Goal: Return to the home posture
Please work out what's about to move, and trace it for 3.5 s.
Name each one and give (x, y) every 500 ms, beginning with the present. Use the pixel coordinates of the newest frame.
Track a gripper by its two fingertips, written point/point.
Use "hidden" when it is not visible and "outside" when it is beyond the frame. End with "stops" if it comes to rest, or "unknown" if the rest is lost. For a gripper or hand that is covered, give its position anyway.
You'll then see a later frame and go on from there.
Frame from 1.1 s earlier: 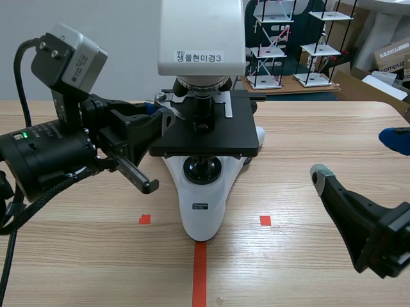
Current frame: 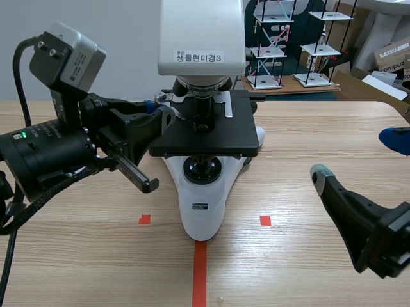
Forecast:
robot's left gripper: (167, 110)/(167, 110) (79, 144)/(79, 144) (0, 179)/(49, 231) outside/(46, 220) stops

